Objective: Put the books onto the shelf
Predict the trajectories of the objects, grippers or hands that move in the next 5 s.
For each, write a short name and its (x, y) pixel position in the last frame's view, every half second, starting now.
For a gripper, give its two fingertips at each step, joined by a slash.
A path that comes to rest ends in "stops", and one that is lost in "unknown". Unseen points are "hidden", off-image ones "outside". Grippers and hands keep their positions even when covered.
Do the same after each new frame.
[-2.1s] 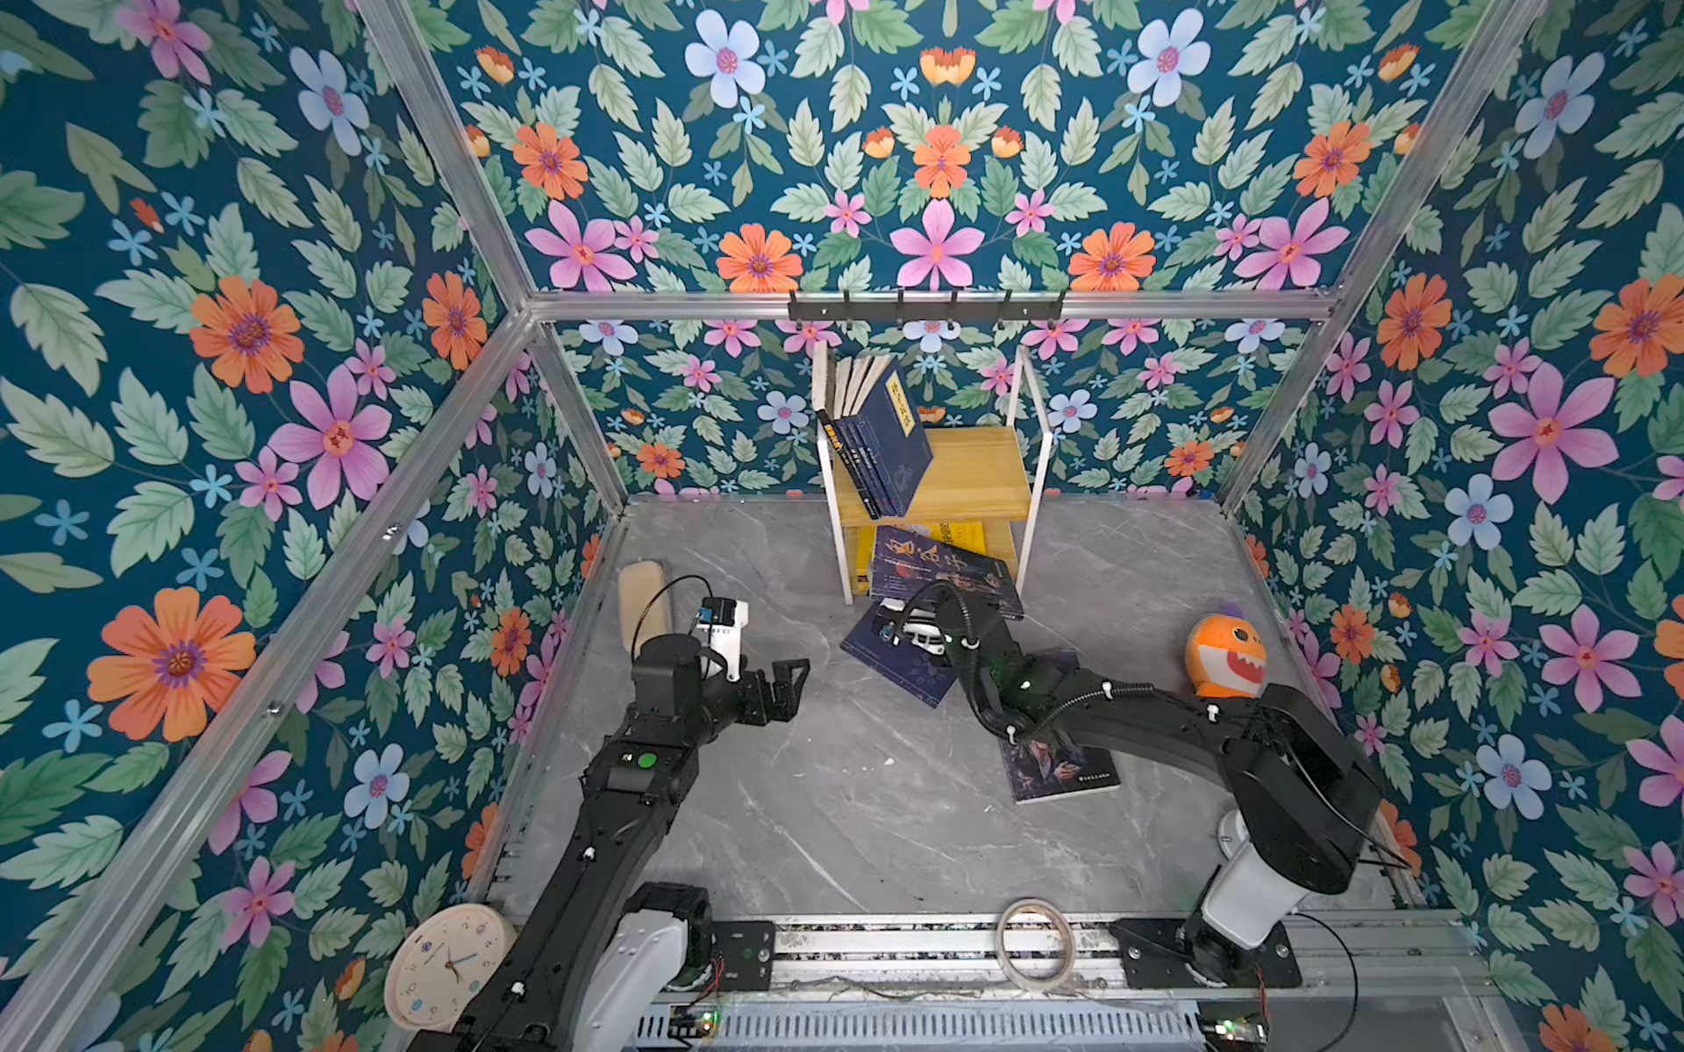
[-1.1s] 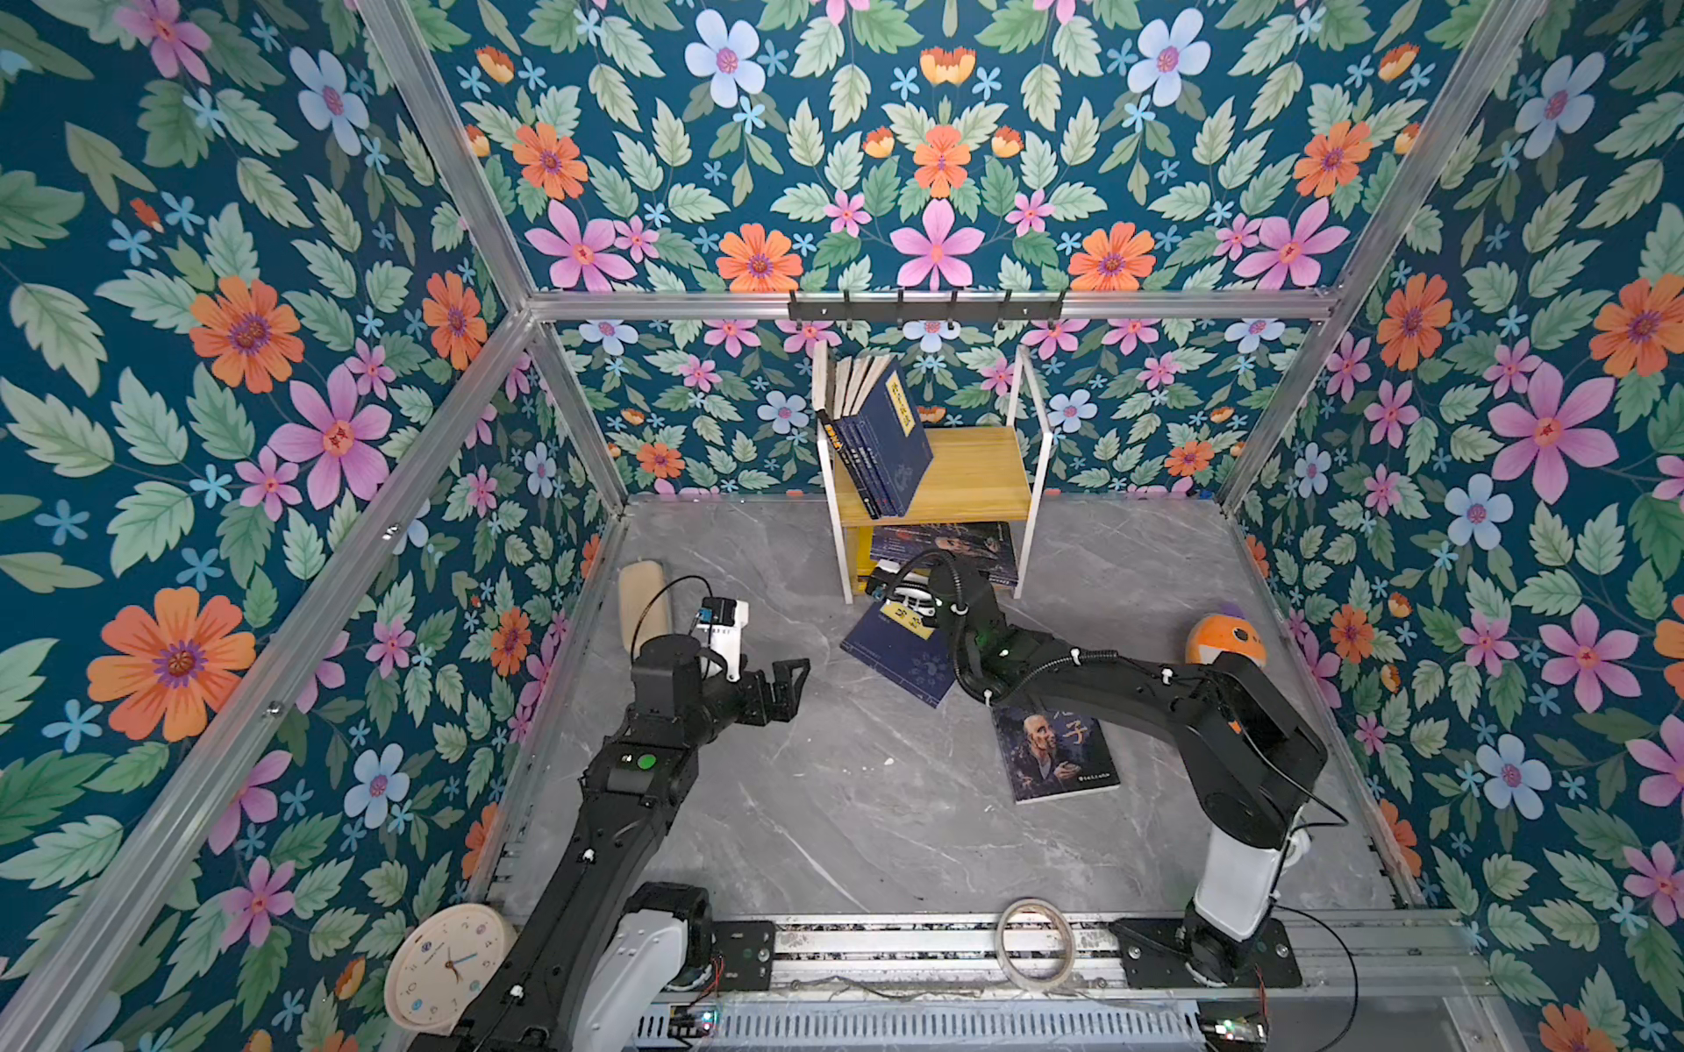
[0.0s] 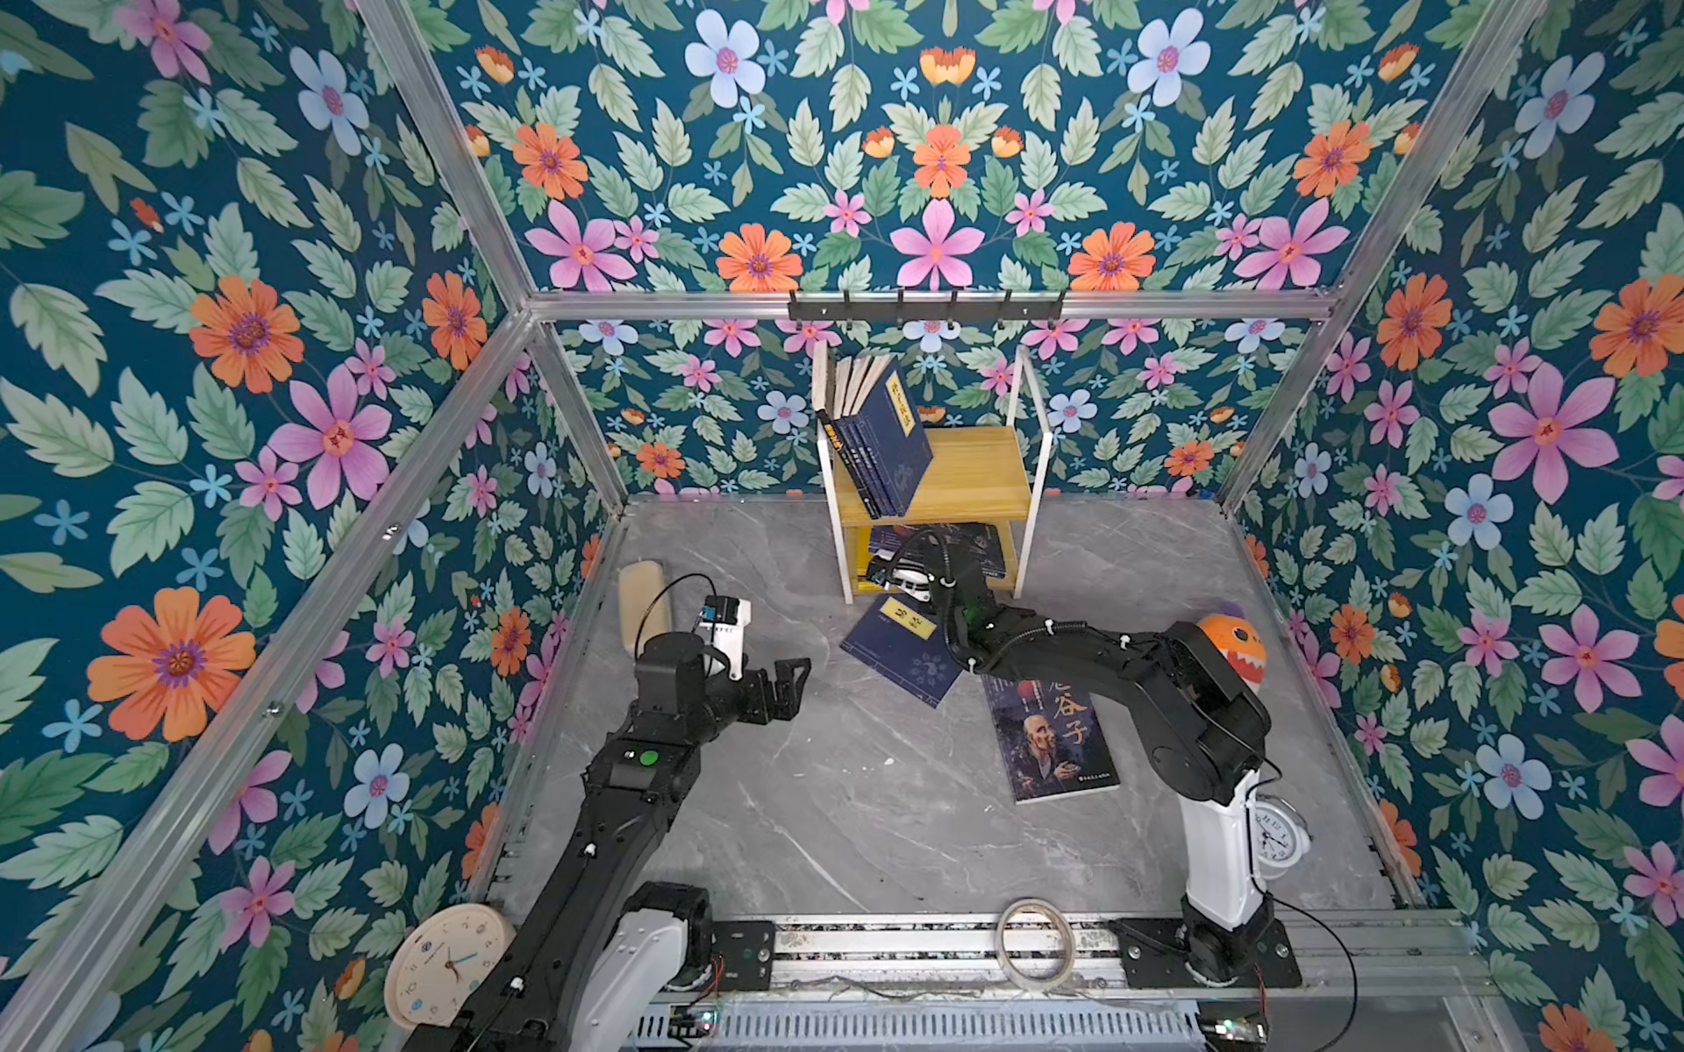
robot's right gripper: (935, 553)/(937, 549) (924, 568)/(927, 558) (927, 605)/(934, 574) (950, 622)/(970, 589) (943, 624)/(943, 624) (947, 610)/(947, 610) (933, 592)/(933, 592) stops

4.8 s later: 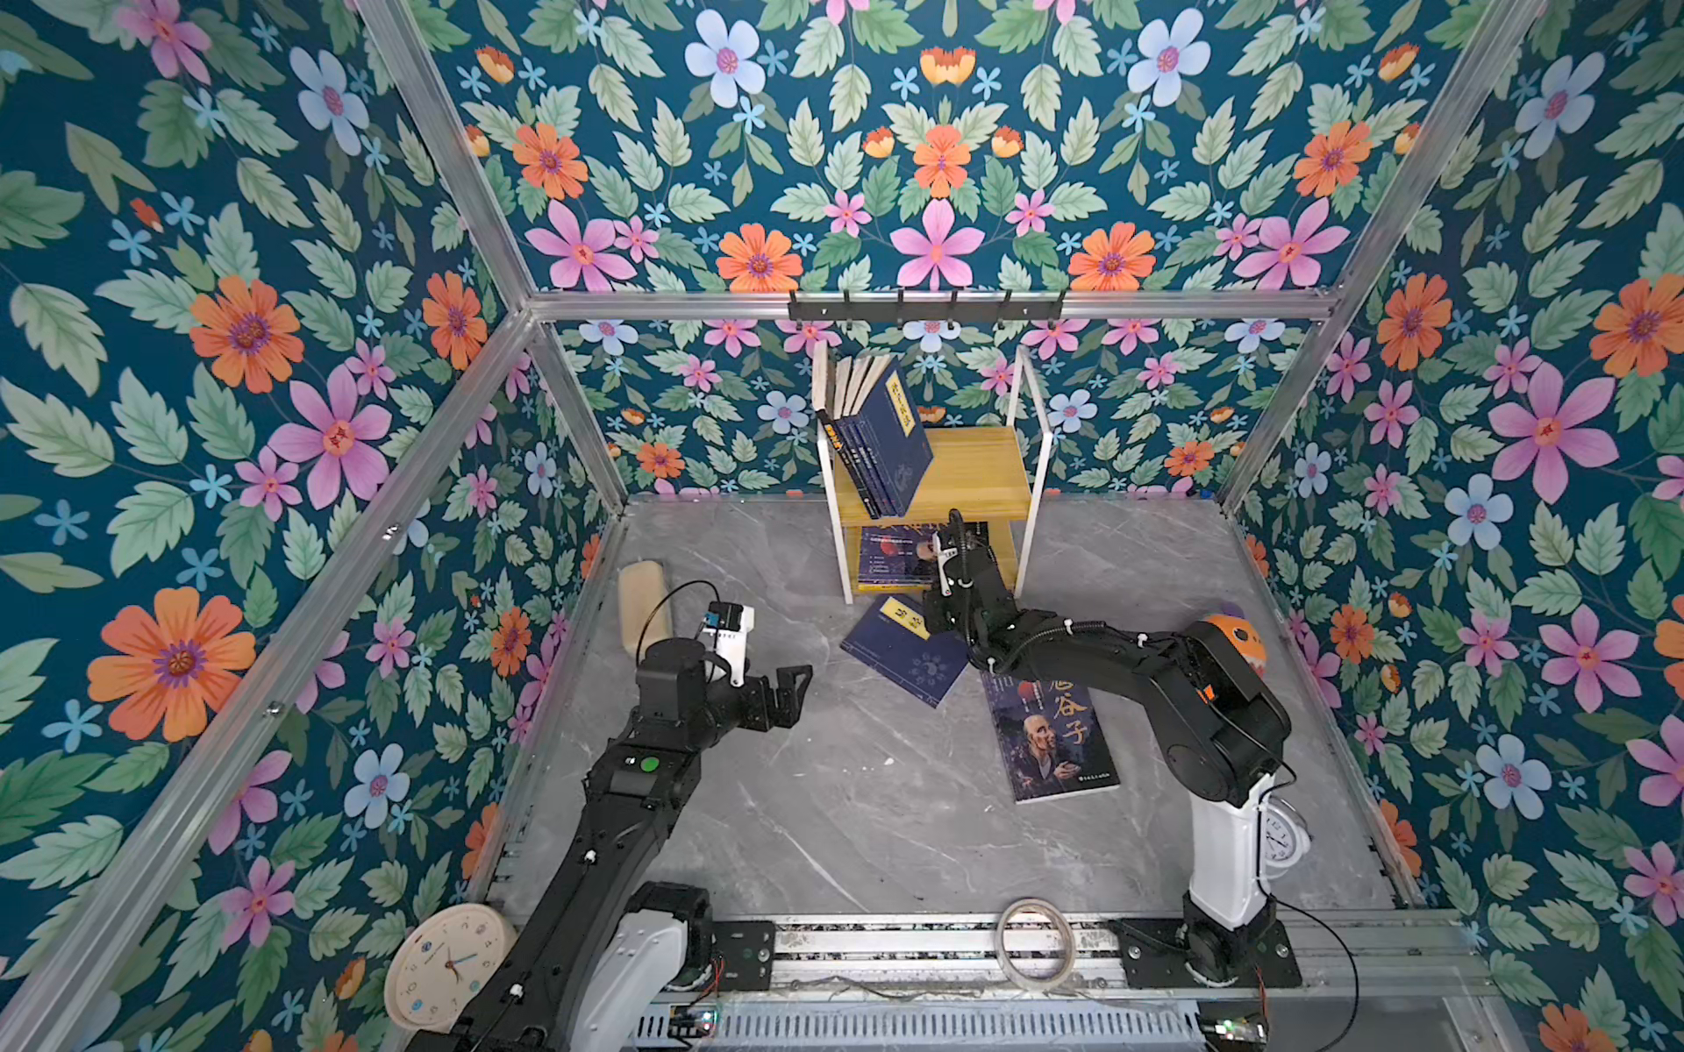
robot's right gripper: (936, 585)/(936, 585) (930, 576)/(931, 576) (935, 575)/(935, 574) (942, 571)/(943, 570) (993, 587)/(994, 587) (976, 564)/(977, 564) (981, 584)/(983, 585) (976, 569)/(977, 569) (965, 576)/(966, 576) (924, 587)/(924, 587) (910, 570)/(911, 570)

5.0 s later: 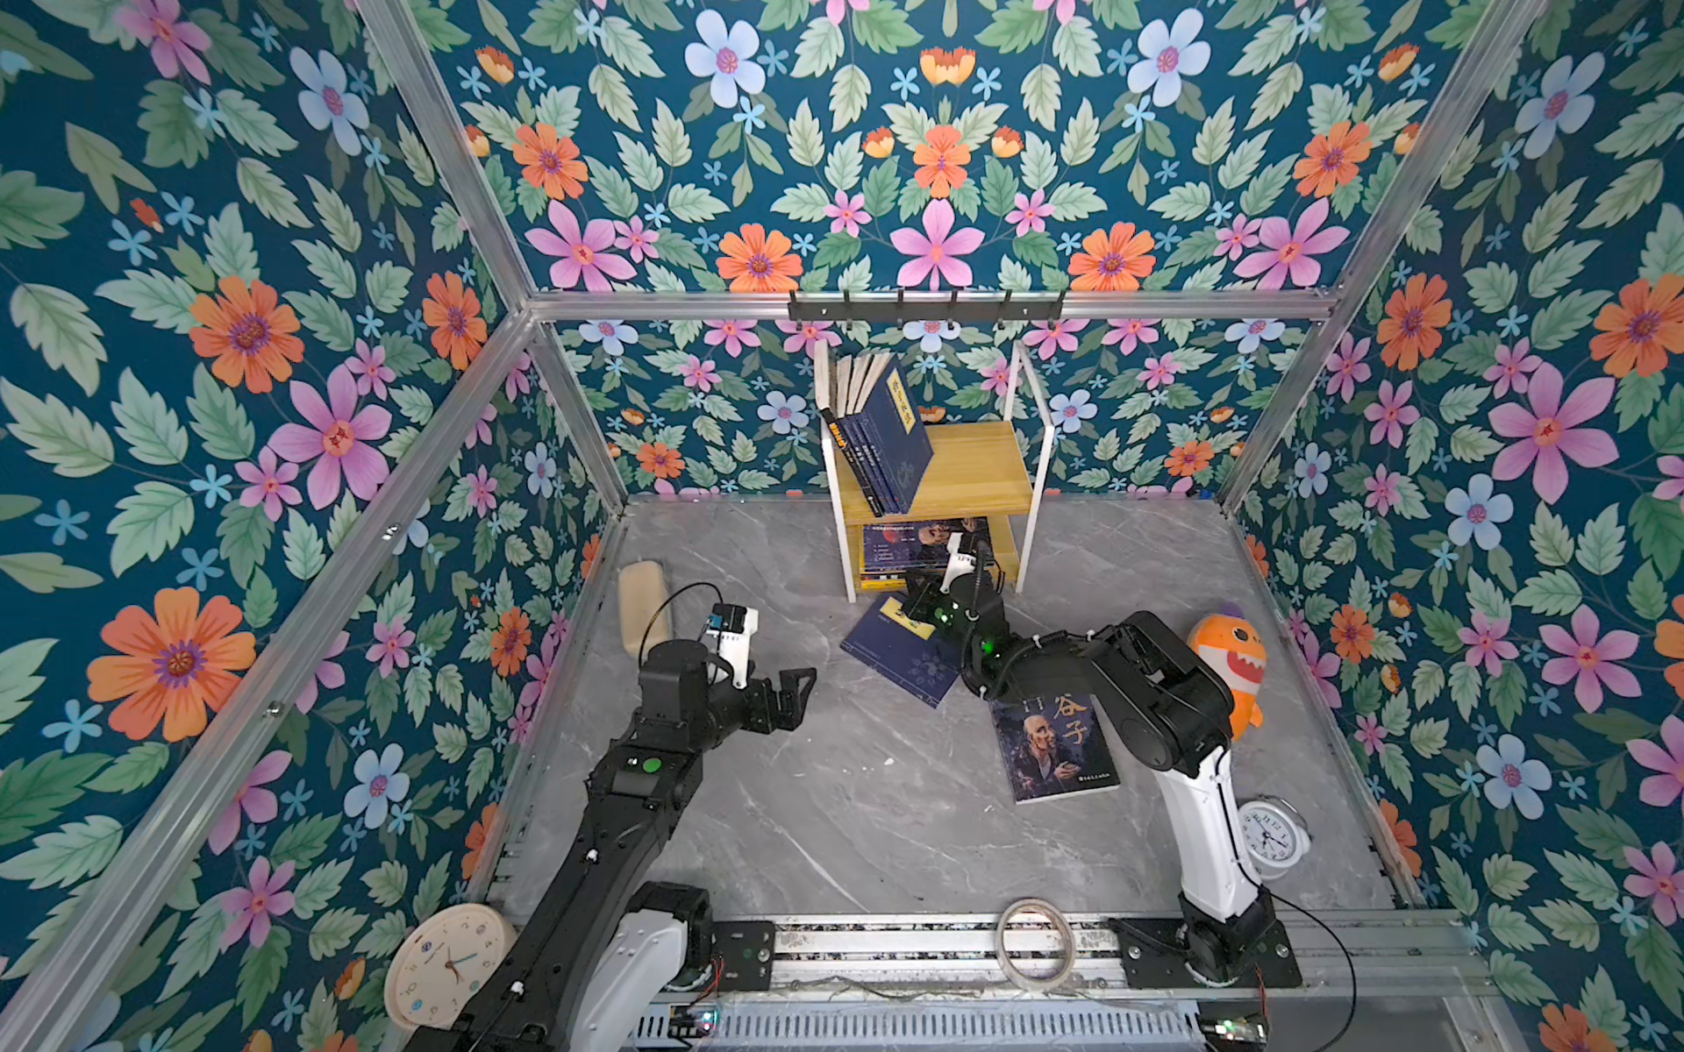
blue book with yellow label: (905, 647) (905, 647) (905, 647) (905, 647) (881, 656) (870, 660) (869, 660) (865, 671) (860, 679) (849, 676) (839, 676)
robot's left gripper: (756, 665)/(814, 674) (756, 665)/(815, 674) (756, 665)/(815, 674) (754, 663)/(813, 671) (767, 682)/(820, 673) (783, 673)/(831, 652) (810, 675)/(842, 656) (821, 685)/(841, 669) (823, 702)/(844, 681) (818, 690)/(836, 674) (852, 691)/(861, 680)
robot's right gripper: (910, 570)/(911, 570) (904, 565)/(905, 565) (926, 583)/(928, 584) (940, 609)/(966, 614) (913, 658)/(936, 662) (932, 663)/(956, 668) (903, 658)/(925, 665) (885, 670)/(907, 678) (881, 670)/(902, 677) (876, 670)/(895, 677) (861, 684)/(879, 691)

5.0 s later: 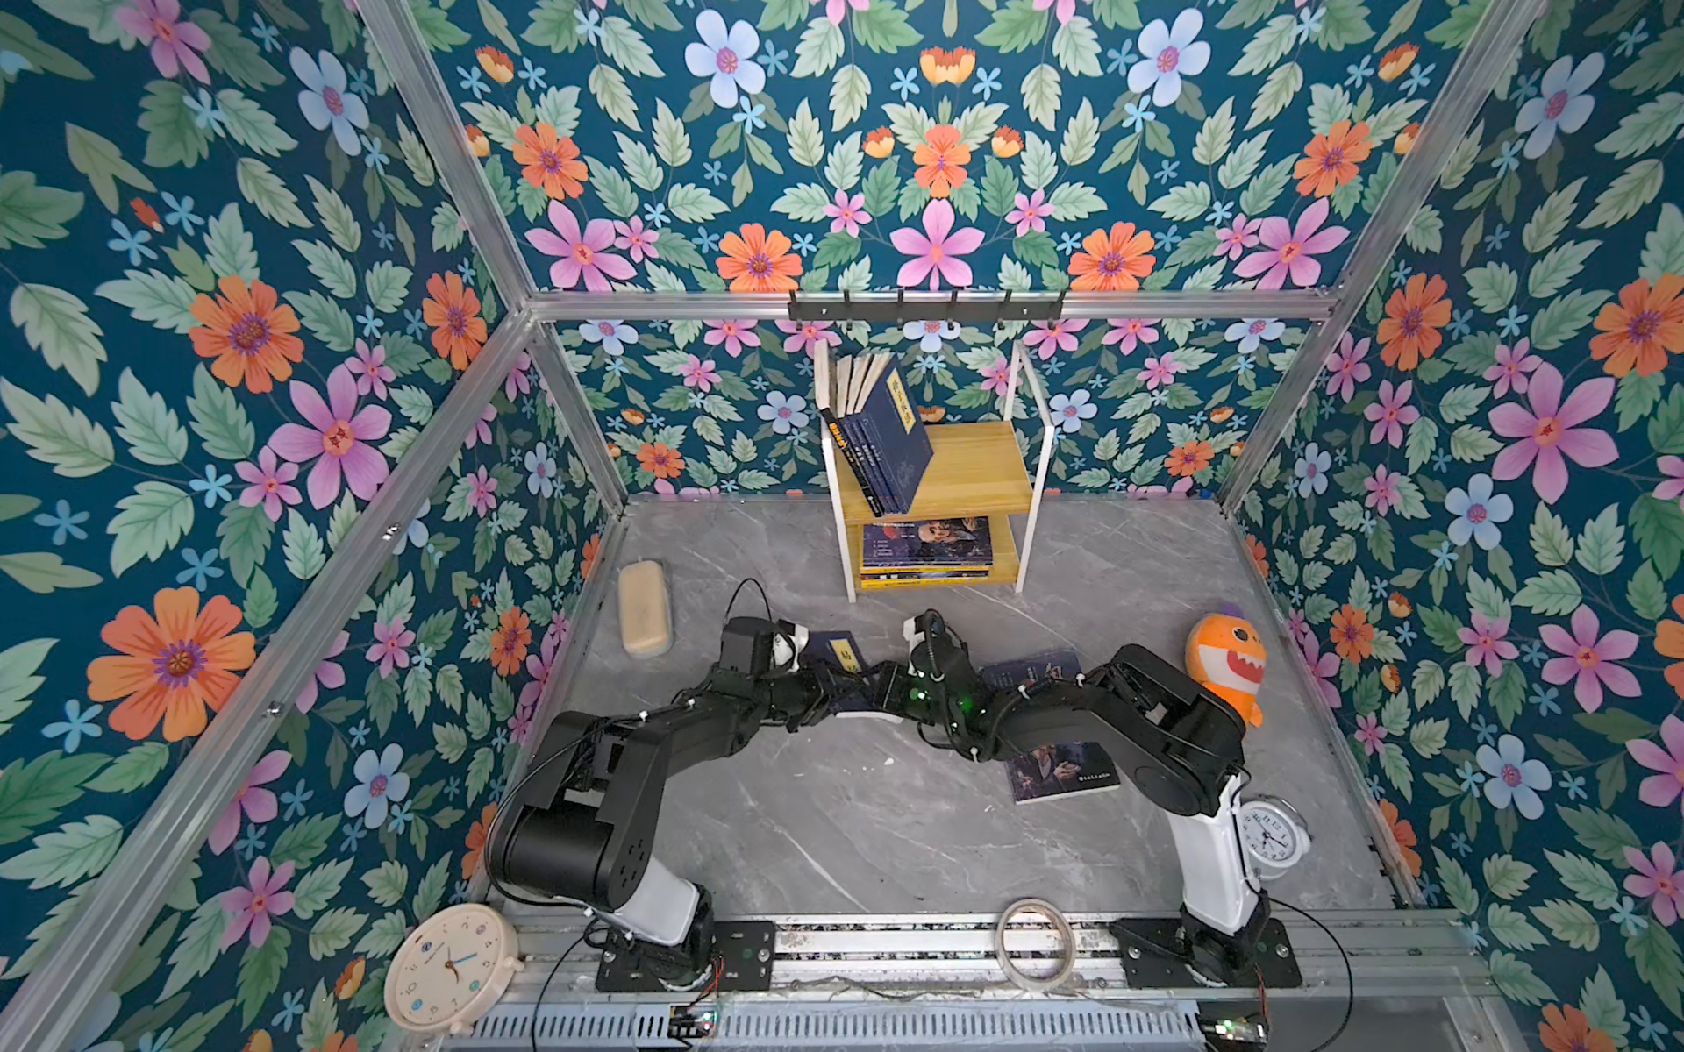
blue book with yellow label: (839, 676) (837, 668) (832, 610) (838, 612) (860, 621) (901, 652) (917, 693) (898, 711) (881, 705) (858, 671) (844, 633)
robot's left gripper: (852, 691)/(861, 680) (847, 682)/(850, 679) (845, 632)/(849, 634) (854, 639)/(857, 643) (844, 639)/(859, 663) (813, 587)/(846, 635) (820, 602)/(843, 665) (861, 644)/(869, 674) (863, 667)/(865, 671) (826, 636)/(829, 637) (794, 613)/(797, 611)
robot's right gripper: (861, 684)/(879, 691) (893, 694)/(916, 702) (909, 643)/(942, 646) (878, 603)/(898, 589) (878, 613)/(879, 611) (939, 644)/(940, 641) (947, 682)/(948, 678) (916, 700)/(916, 696) (911, 709)/(917, 676) (900, 697)/(928, 659) (844, 709)/(867, 673)

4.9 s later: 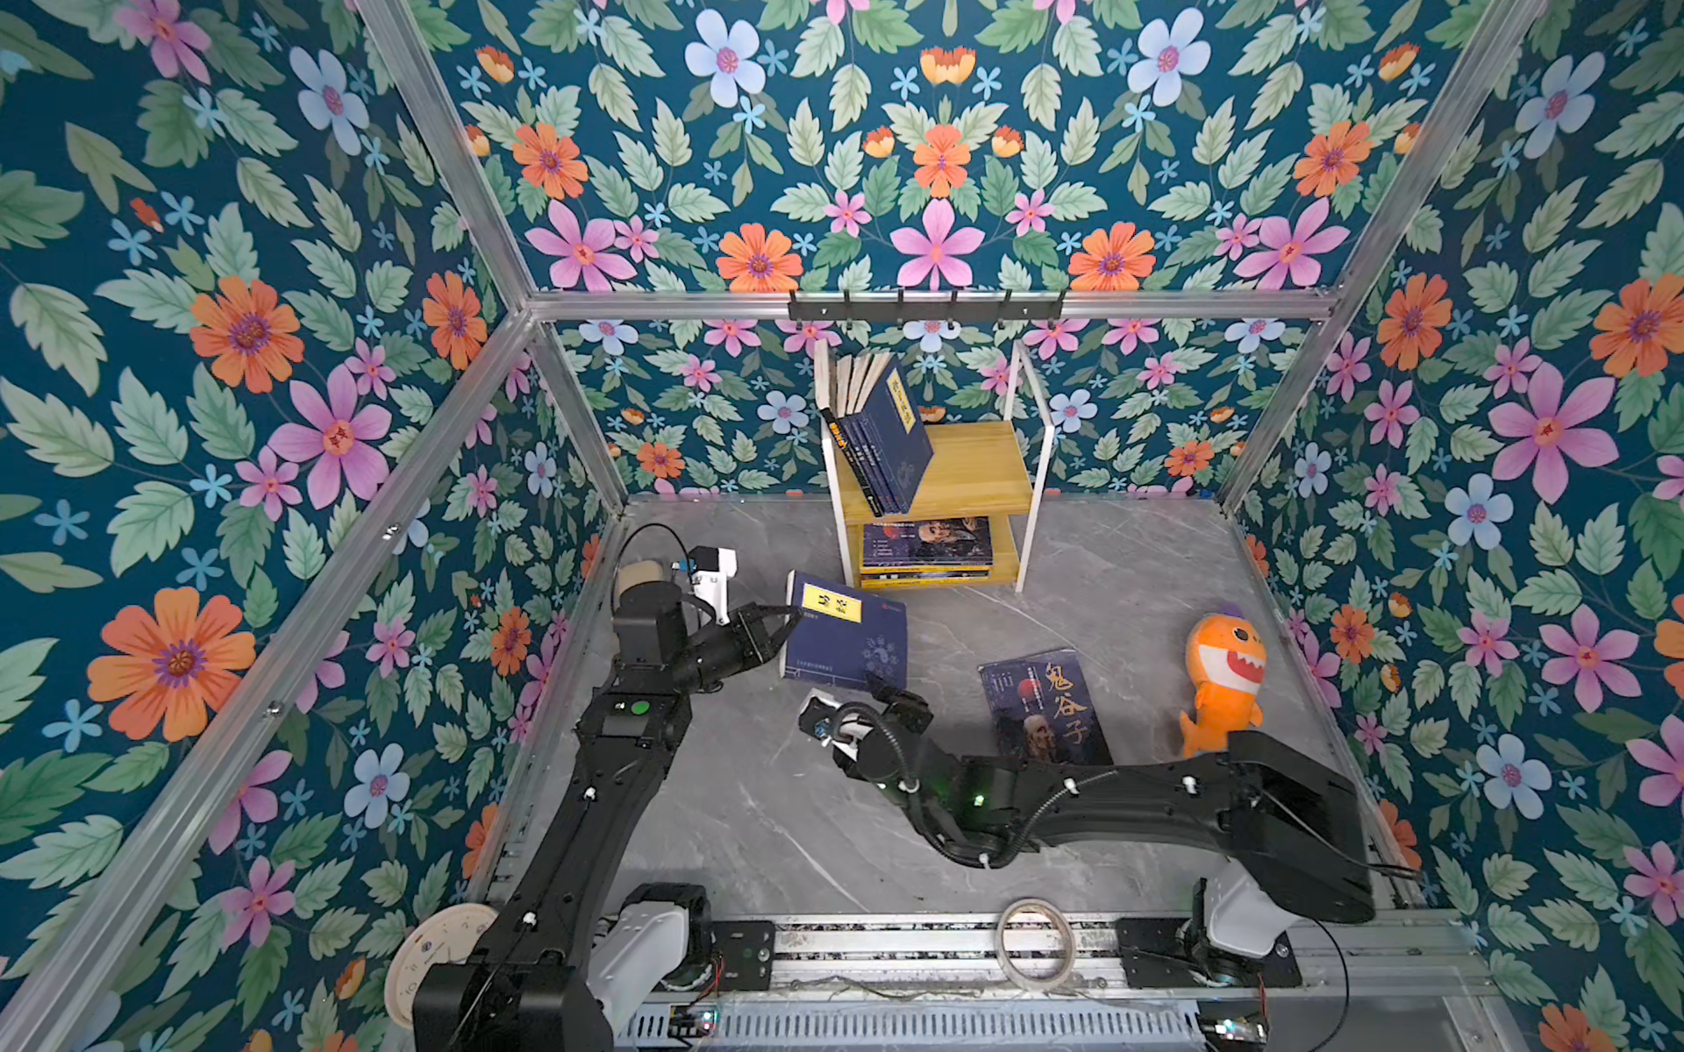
blue book with yellow label: (845, 634) (842, 629) (874, 623) (929, 561) (967, 454) (940, 421) (917, 424) (906, 430) stops
robot's left gripper: (796, 613)/(799, 611) (792, 613)/(795, 611) (780, 609)/(801, 601) (746, 609)/(805, 616) stops
robot's right gripper: (844, 711)/(869, 674) (848, 668)/(860, 653) (883, 664)/(886, 661) (940, 611)/(944, 609) (986, 485)/(990, 485) (935, 453)/(938, 452) (919, 454)/(922, 453) (900, 462)/(910, 460) (898, 488)/(913, 481) (950, 478)/(952, 478) (948, 447)/(948, 447)

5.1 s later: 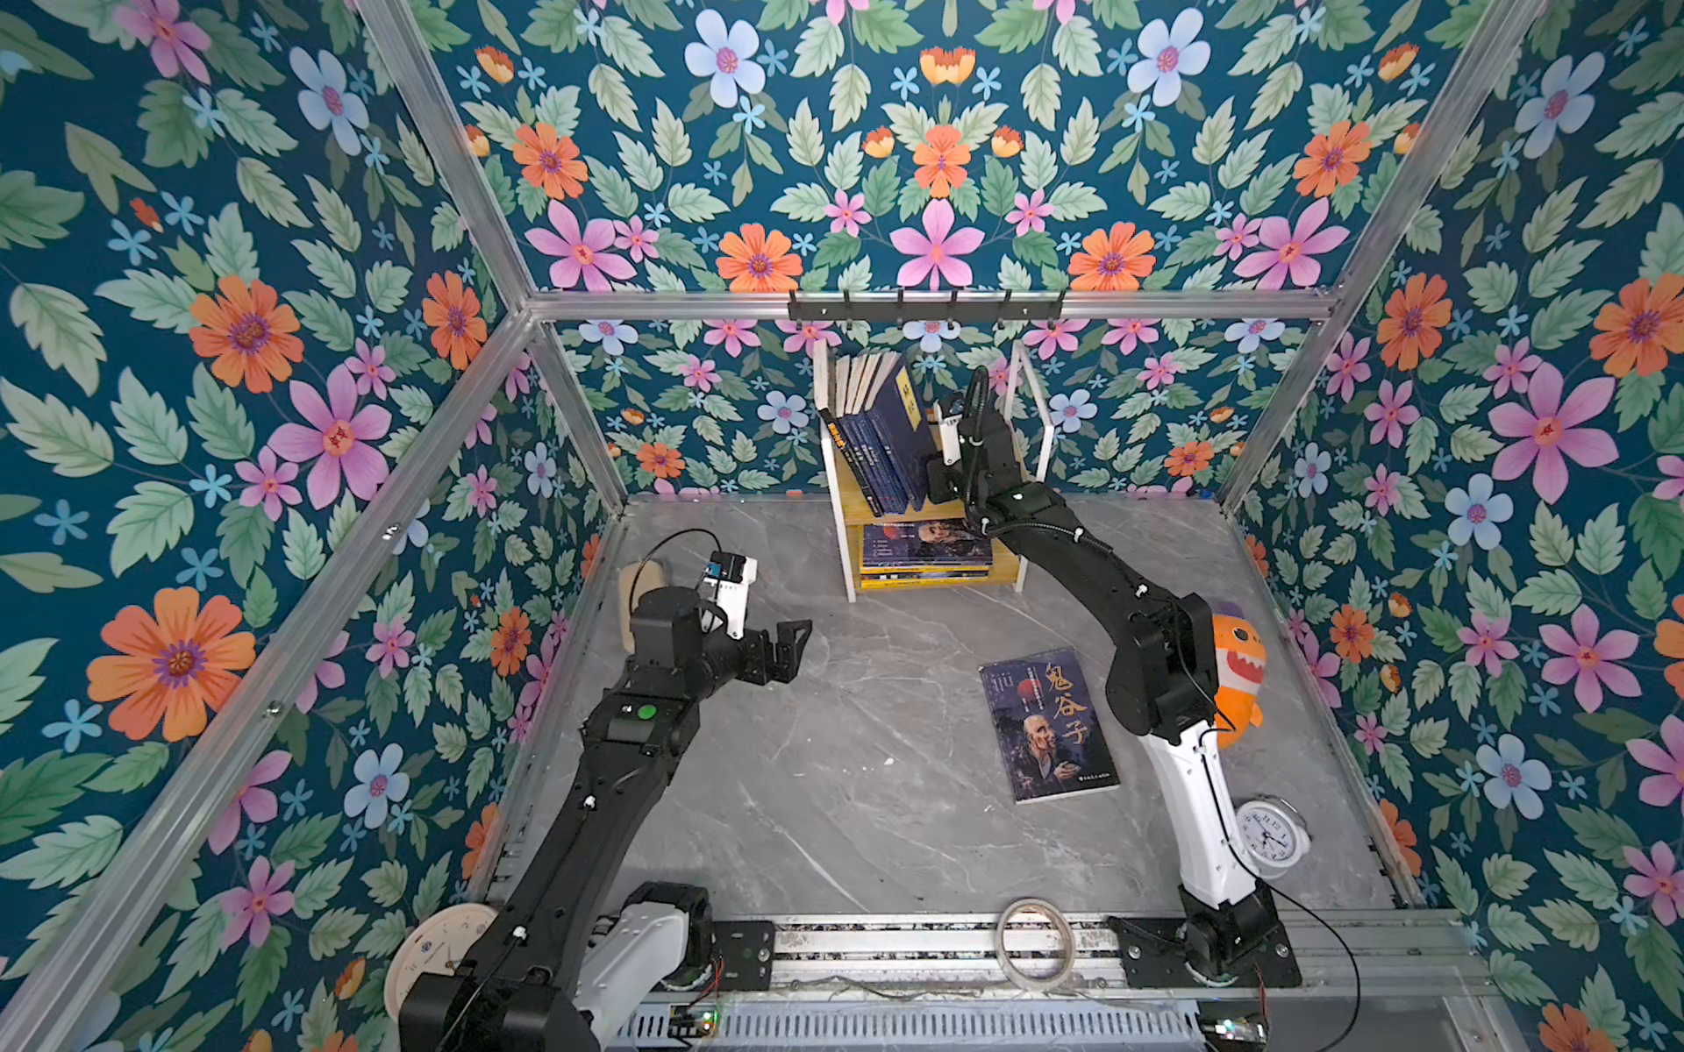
dark illustrated book: (1047, 723) (1047, 723) (1047, 723) (1047, 723) (1047, 723) (1047, 723) (1047, 723) (1033, 721) (976, 718) (905, 718) (871, 721)
robot's left gripper: (748, 613)/(809, 625) (746, 614)/(806, 625) (745, 614)/(806, 625) (744, 614)/(805, 623) (754, 615)/(811, 624) (755, 616)/(812, 624) (755, 615)/(812, 622) (759, 617)/(814, 620) (765, 629)/(814, 621) (778, 708)/(816, 680) (783, 731)/(813, 703)
robot's right gripper: (939, 454)/(939, 454) (921, 458)/(921, 458) (933, 454)/(933, 454) (988, 490)/(999, 487) (1037, 629)/(1082, 626) (1084, 699)/(1137, 712) (1072, 717)/(1119, 733) (1056, 719)/(1095, 736) (992, 720)/(1030, 732) (918, 723)/(953, 731) (891, 729)/(924, 736)

